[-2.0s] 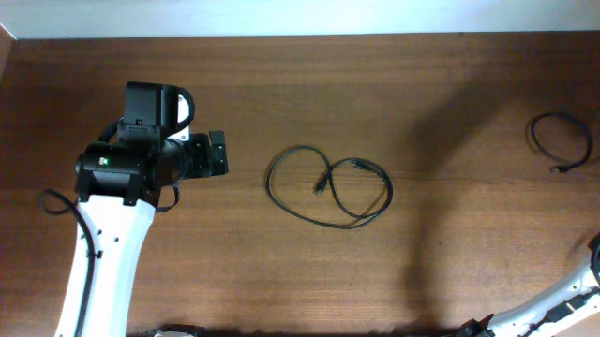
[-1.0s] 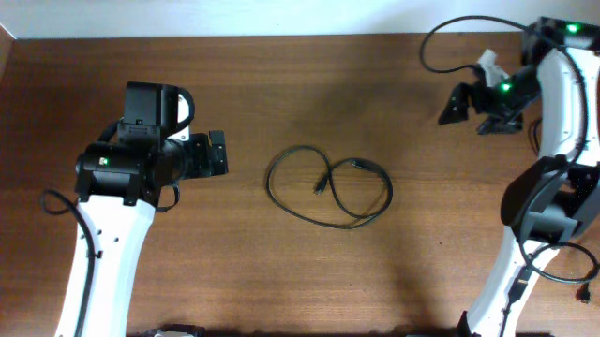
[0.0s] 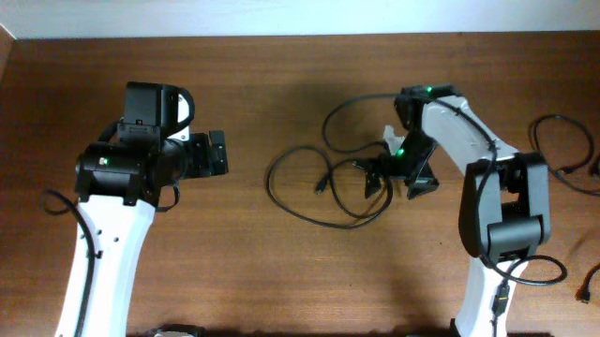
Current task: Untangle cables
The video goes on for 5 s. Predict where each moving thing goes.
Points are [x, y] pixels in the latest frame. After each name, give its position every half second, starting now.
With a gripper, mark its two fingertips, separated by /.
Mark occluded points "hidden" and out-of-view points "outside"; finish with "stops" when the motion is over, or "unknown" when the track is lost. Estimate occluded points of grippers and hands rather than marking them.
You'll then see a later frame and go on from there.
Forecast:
long black cable: [330, 187] [330, 187] [339, 173] [347, 158] [365, 135] [445, 109] [504, 102] [498, 108] [476, 117] stops
robot's right gripper: [368, 195]/[406, 197] [373, 203]/[389, 205] [382, 202]/[382, 202] [386, 159]/[386, 159] [410, 42]/[410, 42] outside outside [584, 38]/[584, 38] [492, 83]/[500, 85] [468, 110]/[500, 117] [483, 113]/[520, 122]

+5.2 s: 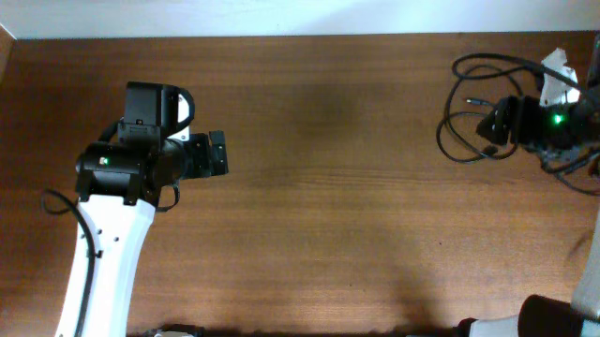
robot's left gripper: [168, 158]/[221, 152] [168, 158]/[221, 152] [168, 158]/[221, 152] [168, 158]/[221, 152] [168, 158]/[221, 152] [155, 143]/[212, 137] [162, 143]/[217, 145] [157, 170]/[212, 174] [158, 187]/[211, 190] [168, 198]/[217, 197] [178, 204]/[228, 208]

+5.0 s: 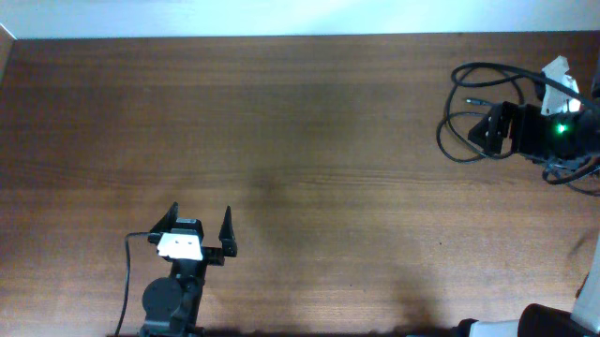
robot's right gripper: [470, 136]/[517, 150] [470, 136]/[517, 150] [470, 136]/[517, 150] [470, 135]/[518, 148] [481, 87]/[532, 94] [435, 97]/[486, 91] [417, 115]/[466, 102] [419, 159]/[471, 141] [419, 193]/[473, 174] [413, 199]/[462, 183] [415, 210]/[461, 199]

